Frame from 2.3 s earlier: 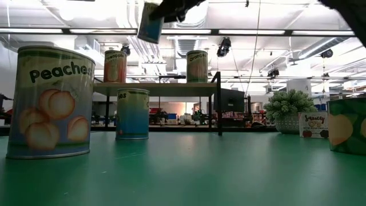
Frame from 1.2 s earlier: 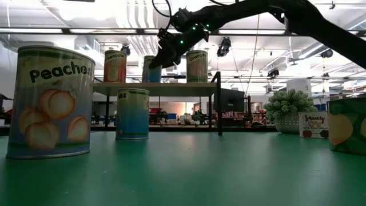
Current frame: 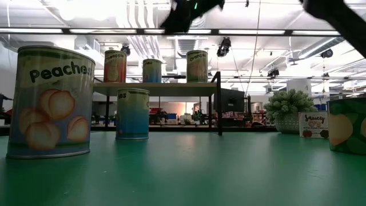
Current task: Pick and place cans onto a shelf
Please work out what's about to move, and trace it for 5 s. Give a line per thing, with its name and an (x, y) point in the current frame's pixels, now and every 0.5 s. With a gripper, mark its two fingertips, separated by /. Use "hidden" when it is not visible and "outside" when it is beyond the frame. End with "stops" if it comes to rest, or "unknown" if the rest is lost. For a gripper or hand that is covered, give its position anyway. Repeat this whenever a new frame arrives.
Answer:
blue berries can: (152, 72) (152, 72) (152, 72) (151, 72) (151, 72) (142, 72) (132, 73) (126, 73) stops
robot's left gripper: outside outside (144, 14)/(144, 14) (155, 55)/(155, 55) (152, 64)/(152, 64) (137, 67)/(137, 67) (130, 66)/(130, 66) (127, 64)/(127, 64) (135, 40)/(135, 40) outside (135, 2)/(135, 2)
robot's right gripper: (159, 24)/(162, 31) outside outside outside/(212, 2) outside outside outside outside outside (235, 26)/(240, 35) (278, 82)/(292, 85)

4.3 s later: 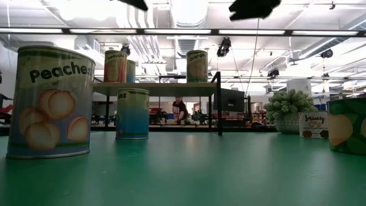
short white Saucy can: (314, 125) (314, 125) (314, 125) (314, 123) (313, 124) (312, 125) (299, 108) (277, 79) (255, 50) (222, 37) (186, 27)
robot's left gripper: (147, 10)/(147, 10) (138, 1)/(138, 1) (133, 3)/(133, 3) (133, 4)/(133, 4) (133, 5)/(133, 5) (133, 5)/(133, 5) (133, 6)/(133, 6) (133, 6)/(133, 6) (127, 13)/(127, 13) (115, 1)/(115, 1) (112, 1)/(112, 1)
robot's right gripper: (229, 10)/(230, 19) (260, 59)/(269, 64) (298, 101)/(315, 100) (303, 111)/(321, 110) (303, 111)/(320, 111) (303, 111)/(320, 111) (301, 116)/(318, 117) (297, 112)/(311, 113) (249, 48)/(261, 54) (220, 7)/(229, 18) (179, 1)/(187, 10)

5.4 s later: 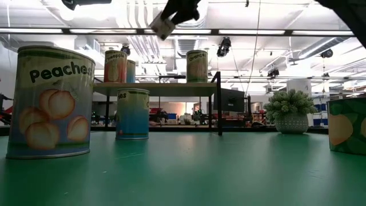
short white Saucy can: (162, 26) (157, 47) (152, 68) (151, 73) (151, 73) (152, 73) (158, 74) (163, 74) stops
robot's left gripper: (111, 1)/(111, 1) (111, 2)/(111, 2) (111, 2)/(111, 2) (111, 2)/(111, 2) (112, 3)/(112, 3) (112, 3)/(112, 3) (112, 3)/(112, 3) (112, 3)/(112, 3) (112, 3)/(112, 3) (112, 3)/(112, 3) (115, 7)/(115, 7)
robot's right gripper: (162, 19)/(168, 26) (154, 60)/(158, 60) (154, 64)/(159, 64) (151, 52)/(156, 52) (150, 58)/(150, 58) (152, 70)/(152, 70) (159, 70)/(160, 70) (164, 72)/(164, 72) (167, 73)/(167, 73) (162, 55)/(162, 55) (179, 15)/(179, 15)

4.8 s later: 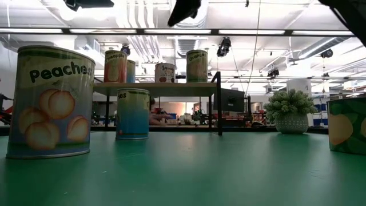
blue berries can: (133, 114) (133, 114) (133, 114) (133, 114) (133, 114) (133, 113) (132, 114) (132, 114) (132, 114) (140, 93) (142, 45)
robot's left gripper: (114, 5)/(114, 5) (118, 11)/(118, 11) (124, 17)/(124, 17) (121, 62)/(121, 62) (125, 75)/(125, 75) (127, 86)/(135, 87) (128, 80)/(136, 80) (122, 90)/(128, 92) (127, 97)/(135, 99) (142, 78)/(150, 74) (132, 28)/(146, 29)
robot's right gripper: (170, 26)/(170, 26) (193, 18)/(193, 18) (205, 11)/(205, 11) outside outside outside (234, 1)/(234, 1) (234, 2)/(234, 2) (233, 6)/(232, 6) (231, 10)/(231, 10) (232, 10)/(231, 10)

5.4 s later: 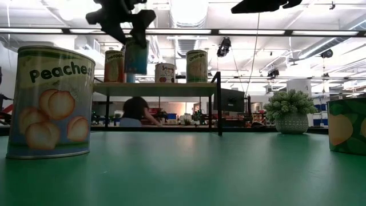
blue berries can: (136, 56) (138, 60) (139, 64) stops
robot's left gripper: (128, 45)/(144, 46) (129, 52)/(145, 53) (131, 51)/(149, 52) (131, 51)/(150, 51) (130, 49)/(149, 50) (142, 30)/(157, 31) (141, 43)/(142, 42) (143, 50)/(144, 50) (144, 56)/(144, 56) (145, 54)/(145, 54) (163, 30)/(163, 30)

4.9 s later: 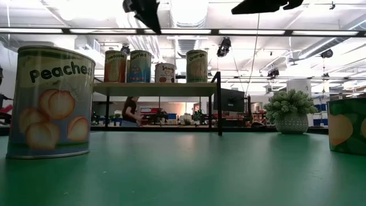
peaches can: (52, 102) (52, 102) (52, 102) (52, 102) (52, 102) (52, 102) (52, 102) (52, 102) (58, 102) (65, 103) (75, 96)
robot's left gripper: (160, 33)/(160, 33) (142, 36)/(142, 36) (120, 37)/(120, 37) (125, 35)/(125, 35) (71, 36)/(71, 36) outside outside outside (7, 65)/(7, 65) (22, 64)/(22, 64) (27, 66)/(27, 66)
robot's right gripper: (232, 11)/(232, 11) (231, 9)/(231, 9) (230, 6)/(229, 6) (271, 37)/(271, 37) (242, 53)/(242, 53) (201, 82)/(201, 83) (157, 97)/(157, 97) (150, 98)/(150, 98) (131, 79)/(125, 87) (108, 72)/(102, 89) (70, 67)/(69, 84)

